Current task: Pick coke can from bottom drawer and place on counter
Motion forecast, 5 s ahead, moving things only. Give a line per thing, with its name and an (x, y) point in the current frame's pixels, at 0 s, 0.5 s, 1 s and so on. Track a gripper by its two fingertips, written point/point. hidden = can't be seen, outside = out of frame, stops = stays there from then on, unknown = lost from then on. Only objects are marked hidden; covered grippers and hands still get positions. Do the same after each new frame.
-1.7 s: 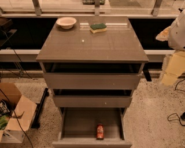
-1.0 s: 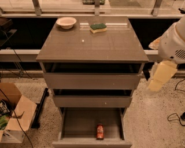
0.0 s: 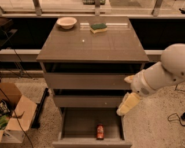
robot gripper with yellow fingers: (119, 114)/(125, 80) (115, 118)/(122, 88) (111, 121)/(119, 96) (106, 123)/(118, 101) (101, 126)/(116, 108) (100, 127)/(114, 112) (99, 128)/(113, 114) (98, 128)/(113, 114) (97, 125)/(113, 117) (96, 123)/(113, 120) (95, 123)/(114, 124)

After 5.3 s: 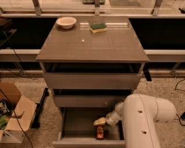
red coke can: (100, 132) (100, 132) (100, 132) (100, 132) (95, 132) (90, 131) (90, 127) (93, 126) (97, 129) (104, 125) (117, 117)
robot gripper with yellow fingers: (94, 124)/(113, 126) (96, 125)/(116, 133) (96, 127)/(116, 136) (98, 129)/(108, 135) (93, 130)/(99, 134) (88, 129)/(92, 132) (88, 126)/(92, 128) (91, 125)/(94, 126) (95, 128)/(97, 127) (102, 127)/(105, 123) (115, 120)/(120, 114)

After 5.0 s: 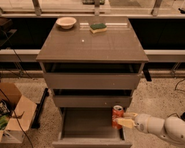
red coke can: (117, 117) (125, 105) (133, 93) (137, 82) (132, 74) (123, 58) (115, 42) (110, 34) (106, 26) (106, 28) (106, 30)
robot gripper with yellow fingers: (115, 120)/(120, 114) (123, 109)/(128, 102) (131, 98)/(137, 89) (135, 88)/(141, 77) (130, 80)/(136, 69) (123, 64)/(127, 52) (114, 48)/(119, 36) (110, 40)/(114, 28) (105, 31)/(109, 20) (105, 33)/(108, 23) (105, 35)/(108, 25)

